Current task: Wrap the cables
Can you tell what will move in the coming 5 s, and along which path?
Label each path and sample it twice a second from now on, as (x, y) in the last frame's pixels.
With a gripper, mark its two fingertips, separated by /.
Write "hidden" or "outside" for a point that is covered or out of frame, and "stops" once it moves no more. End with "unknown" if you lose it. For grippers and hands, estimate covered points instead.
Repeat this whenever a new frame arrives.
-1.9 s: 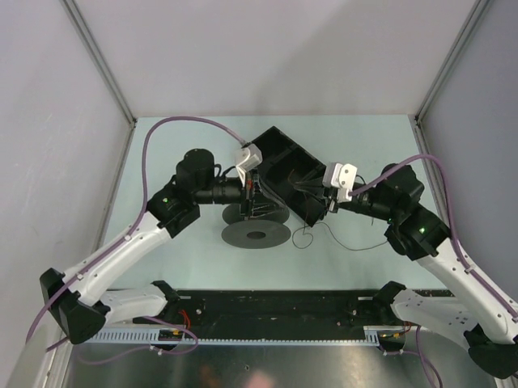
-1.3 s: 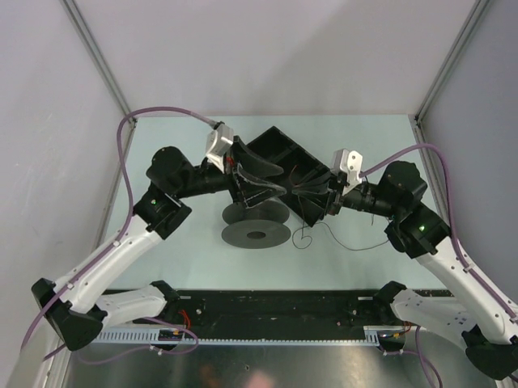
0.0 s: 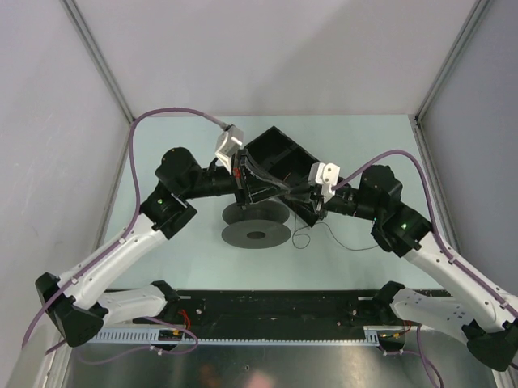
thin dark cable: (331, 230) (332, 232) (335, 236) (339, 240) (340, 239) (340, 240) (340, 239) (339, 237) (335, 238) (329, 235) (327, 235)
robot's left gripper: (290, 188)/(290, 188) (288, 207)/(288, 207) (287, 218)/(287, 218) (287, 228)/(287, 228) (286, 232)/(286, 232) (286, 235)/(286, 235) (275, 208)/(280, 225) (235, 169)/(246, 196) (241, 179)/(245, 209) (248, 191)/(248, 212) (252, 193)/(251, 216)
robot's right gripper: (285, 195)/(286, 192) (291, 192)/(292, 189) (287, 218)/(288, 200) (286, 230)/(284, 212) (287, 225)/(286, 220) (287, 225)/(286, 224) (292, 219)/(292, 219) (294, 204)/(294, 204) (277, 212)/(277, 212) (268, 216)/(268, 216) (265, 212)/(265, 212)

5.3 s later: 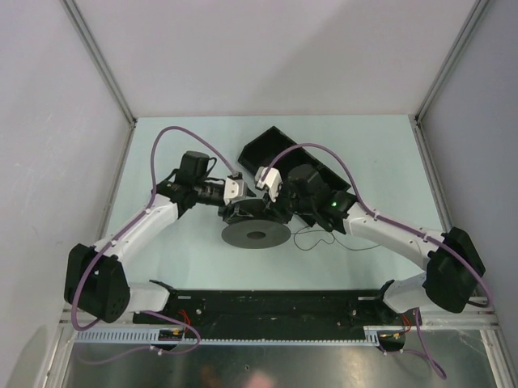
dark grey perforated spool: (256, 224) (256, 224) (256, 224) (255, 224) (255, 224) (254, 224) (254, 223) (254, 222) (253, 223) (250, 219) (243, 211)
thin dark cable: (326, 234) (325, 233) (325, 233) (325, 232) (326, 230) (325, 229) (325, 229) (325, 229) (325, 229) (321, 228) (315, 228)
robot's left gripper: (256, 197)/(255, 217) (260, 200)/(259, 212) (261, 203)/(260, 205) (260, 204)/(260, 204) (260, 205)/(260, 205) (260, 205)/(260, 205) (259, 203)/(259, 205) (261, 200)/(261, 203) (262, 202)/(262, 205) (258, 203)/(258, 203) (246, 191)/(246, 191)
robot's right gripper: (263, 211)/(263, 211) (262, 210)/(262, 210) (261, 209)/(261, 209) (266, 215)/(269, 208) (274, 210)/(282, 192) (265, 210)/(268, 198) (264, 207)/(264, 207) (264, 205)/(264, 205) (264, 205)/(264, 205) (267, 209)/(271, 193) (295, 189)/(306, 162)

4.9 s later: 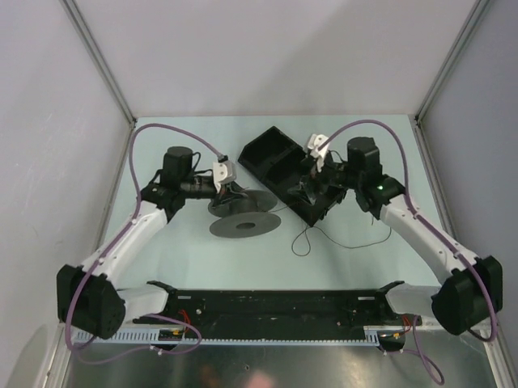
dark grey perforated spool: (244, 213) (241, 200) (238, 192) (234, 188) (233, 180) (228, 167) (228, 160) (222, 147) (208, 143) (213, 172) (229, 196)
thin dark cable: (316, 228) (309, 226) (304, 223) (299, 219) (295, 215) (290, 211) (288, 208) (282, 200) (273, 212) (271, 218) (268, 207)
robot's left gripper: (248, 195)/(248, 195) (238, 178)/(238, 178) (233, 168)/(233, 168) (225, 160)/(225, 160) (217, 152)/(217, 152) (207, 140)/(207, 140) (206, 133)/(206, 133) (196, 121)/(196, 121) (178, 121)/(178, 121) (192, 149)/(192, 149) (212, 171)/(212, 171)
robot's right gripper: (289, 189)/(300, 164) (303, 215)/(310, 187) (300, 225)/(306, 199) (280, 234)/(284, 207) (269, 223)/(270, 219) (274, 224)/(274, 224) (270, 223)/(281, 200) (270, 213)/(270, 213) (259, 235)/(259, 235) (245, 227)/(245, 227) (238, 186)/(238, 186)

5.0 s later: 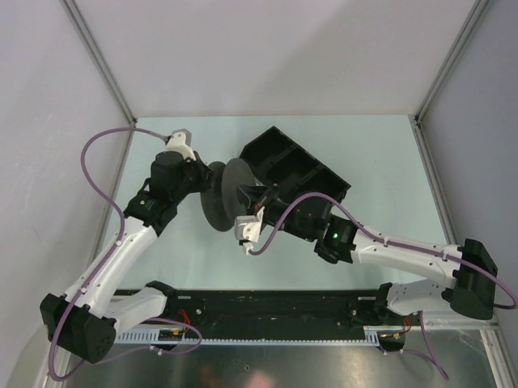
dark grey perforated spool: (229, 195) (236, 217) (229, 189) (222, 160) (214, 136) (214, 133) (211, 131) (213, 150) (227, 191) (239, 213) (242, 200)
thin dark cable: (267, 207) (276, 207) (271, 195) (261, 184) (232, 157) (230, 162) (230, 165) (236, 194) (240, 209) (251, 196) (279, 176)
robot's left gripper: (213, 171)/(213, 171) (231, 189)/(231, 189) (211, 156)/(211, 156) (198, 128)/(198, 128) (182, 105)/(182, 105) (181, 103)/(181, 103) (174, 104)/(174, 104) (187, 128)/(187, 128) (213, 166)/(213, 166) (234, 185)/(234, 185) (233, 177)/(233, 177)
robot's right gripper: (238, 186)/(238, 186) (258, 145)/(258, 144) (284, 159)/(284, 159) (283, 198)/(291, 176) (285, 196)/(298, 171) (255, 202)/(267, 178) (253, 192)/(253, 192) (247, 240)/(247, 240) (247, 208)/(247, 208) (245, 160)/(245, 160) (303, 151)/(303, 151)

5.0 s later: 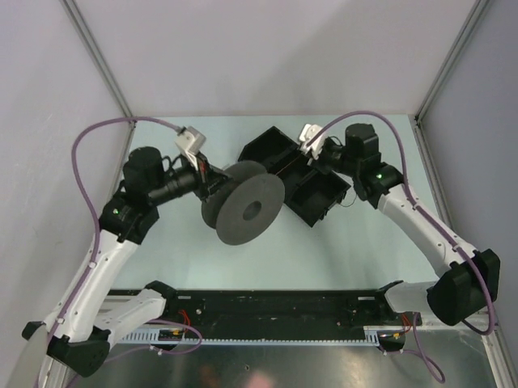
dark grey perforated spool: (243, 202) (232, 163) (235, 153) (242, 149) (244, 149) (251, 153) (252, 154) (252, 153) (252, 151) (227, 138) (228, 169)
thin dark cable: (281, 176) (236, 163) (236, 154) (243, 153) (245, 152) (254, 158) (255, 160) (255, 159) (254, 157) (245, 157) (234, 182)
robot's left gripper: (233, 176)/(233, 176) (214, 134)/(214, 134) (212, 125)/(212, 125) (218, 118)/(218, 118) (219, 118)/(219, 118) (228, 121)/(228, 121) (229, 122)/(229, 122) (229, 121)/(229, 121) (228, 120)/(228, 120) (199, 114)/(199, 114) (206, 148)/(206, 148)
robot's right gripper: (303, 151)/(303, 151) (308, 191)/(318, 171) (304, 202)/(314, 180) (309, 193)/(321, 172) (288, 193)/(301, 172) (280, 182)/(296, 166) (265, 196)/(279, 178) (272, 185)/(280, 176) (271, 186)/(274, 182) (281, 204)/(281, 204) (260, 228)/(260, 228)

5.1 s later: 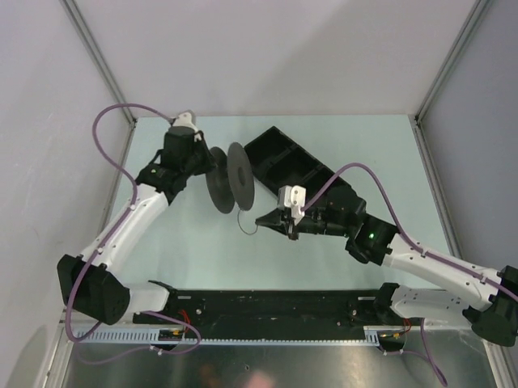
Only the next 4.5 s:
dark grey perforated spool: (230, 178) (241, 201) (244, 215) (241, 209) (239, 198) (236, 176) (234, 160) (232, 163) (234, 166) (238, 158)
thin dark cable: (231, 189) (242, 190) (252, 193) (252, 188) (249, 183) (244, 171) (240, 166) (234, 169) (233, 170) (237, 162)
robot's left gripper: (214, 158)/(214, 158) (234, 178)/(234, 178) (239, 190)/(239, 190) (232, 185)/(232, 185) (227, 170)/(227, 170) (215, 153)/(215, 153) (205, 143)/(205, 143) (204, 151)/(204, 151) (203, 163)/(203, 163) (202, 163)/(202, 163)
robot's right gripper: (255, 220)/(255, 220) (258, 151)/(258, 151) (294, 125)/(294, 125) (302, 139)/(302, 139) (306, 153)/(306, 153) (305, 168)/(305, 168) (281, 185)/(281, 185) (241, 201)/(241, 201) (220, 199)/(220, 199) (218, 183)/(218, 183)

